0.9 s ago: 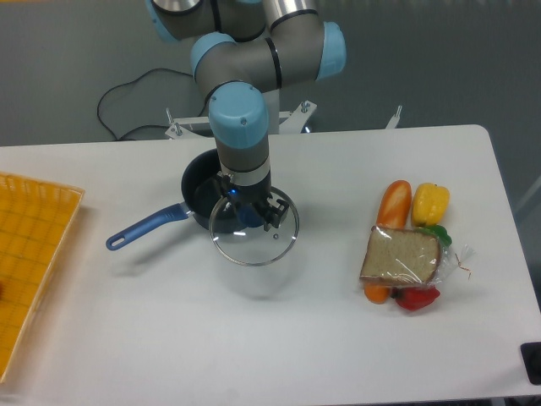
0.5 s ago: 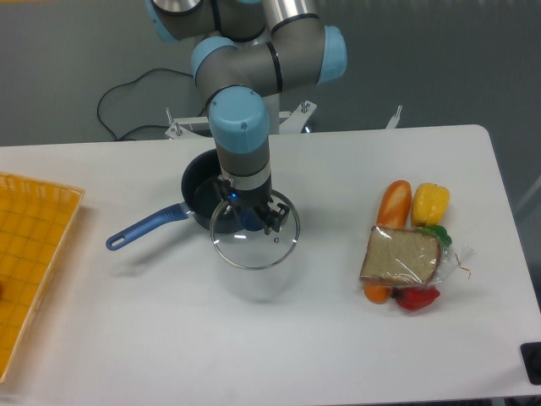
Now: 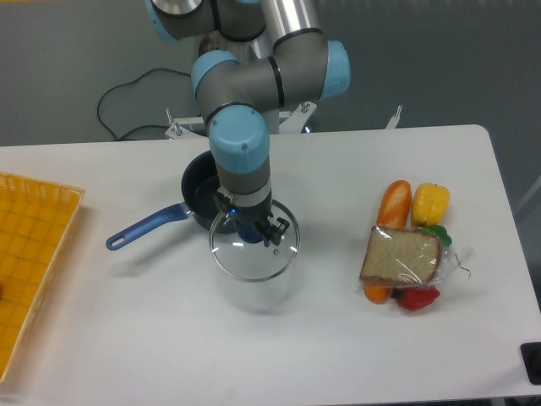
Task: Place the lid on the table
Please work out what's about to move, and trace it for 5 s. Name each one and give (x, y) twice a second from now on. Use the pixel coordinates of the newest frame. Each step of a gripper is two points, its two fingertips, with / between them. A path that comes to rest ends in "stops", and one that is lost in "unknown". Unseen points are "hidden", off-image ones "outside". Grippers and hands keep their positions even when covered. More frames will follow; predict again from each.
glass lid with blue knob: (254, 240) (251, 259) (245, 278) (241, 290) (239, 296) (238, 303) stops
gripper: (263, 239)/(245, 227) (259, 260)/(241, 248) (251, 282)/(233, 270) (249, 294)/(231, 282) (246, 302)/(229, 290) (247, 306)/(229, 295) (246, 307)/(229, 295) stops

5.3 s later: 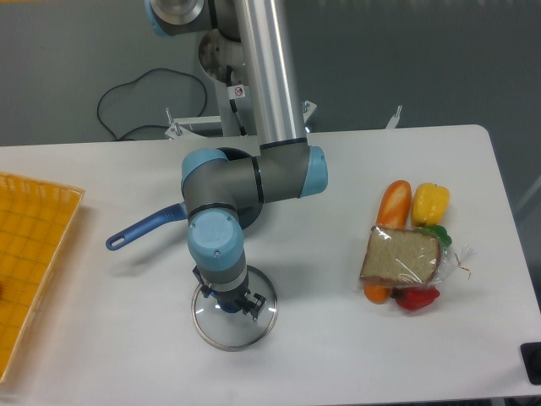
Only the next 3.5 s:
gripper: (243, 308)/(226, 297) (244, 308)/(226, 297) (246, 309)/(223, 295) (253, 312)/(216, 289) (252, 309)/(215, 286) (260, 301)/(223, 276) (271, 280)/(242, 246) (288, 262)/(262, 224)

